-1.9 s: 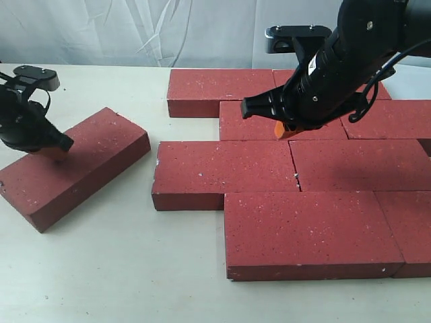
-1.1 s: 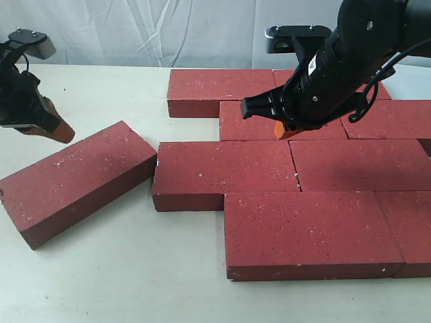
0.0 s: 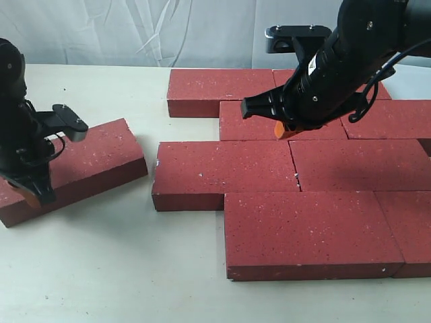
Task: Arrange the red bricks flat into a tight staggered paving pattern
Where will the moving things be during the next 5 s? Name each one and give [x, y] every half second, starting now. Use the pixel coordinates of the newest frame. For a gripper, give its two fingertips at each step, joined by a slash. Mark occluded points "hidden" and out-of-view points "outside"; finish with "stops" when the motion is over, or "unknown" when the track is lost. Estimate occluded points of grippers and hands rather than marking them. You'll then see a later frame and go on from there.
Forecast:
red brick: [66, 170] [65, 163] [65, 156] [65, 155] [65, 155] [66, 154] [71, 147] [77, 141] [85, 138] [94, 138] [100, 137]
robot's left gripper: [39, 205]/[39, 205] [16, 178]/[16, 178] [17, 159]/[17, 159] [54, 144]/[54, 144] [46, 146]/[46, 146] [51, 141]/[51, 141] [66, 129]/[67, 129] [83, 119]/[83, 119] [97, 121]/[97, 121] [113, 122]/[113, 122] [120, 121]/[120, 121]

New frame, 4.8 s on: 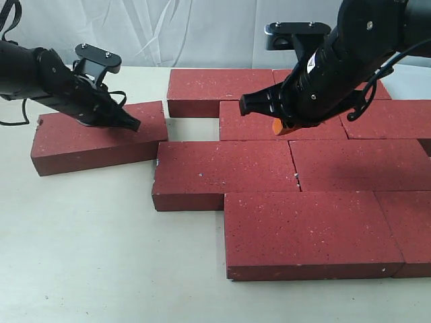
red brick: [100, 137] [100, 137] [103, 137] [112, 135] [121, 134] [132, 132] stops
robot's left gripper: [119, 122]/[120, 122] [101, 91]/[102, 91] [2, 103]/[3, 103] [21, 132]/[22, 132] [53, 122]/[53, 122] [73, 121]/[73, 121] [67, 135]/[68, 135] [36, 121]/[36, 121] [53, 118]/[54, 118] [59, 134]/[60, 134] [71, 133]/[71, 133]
robot's right gripper: [278, 131]/[278, 131] [272, 119]/[272, 119] [199, 107]/[199, 107] [187, 111]/[187, 111] [184, 119]/[184, 119] [184, 112]/[185, 112] [198, 100]/[198, 100] [201, 107]/[201, 107] [211, 123]/[211, 123] [211, 121]/[211, 121] [214, 117]/[214, 117]

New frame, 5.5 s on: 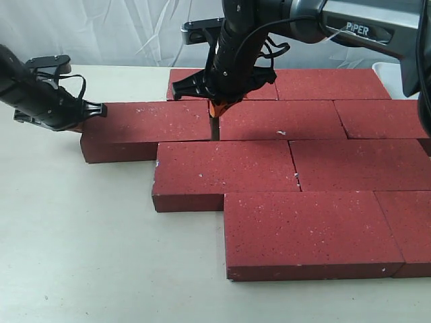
red brick: [146, 131] [156, 130] stops
robot's left gripper: [87, 128]/[87, 128] [99, 129]/[99, 129] [99, 128]/[99, 128] [79, 118]/[79, 118] [69, 107]/[69, 107] [39, 91]/[39, 91] [12, 103]/[13, 103] outside outside stops
robot's right gripper: [214, 115]/[214, 115] [214, 115]/[214, 115] [213, 114]/[213, 114] [212, 118]/[212, 118] [211, 129]/[211, 129] [232, 124]/[232, 124] [344, 131]/[344, 131] outside outside outside outside

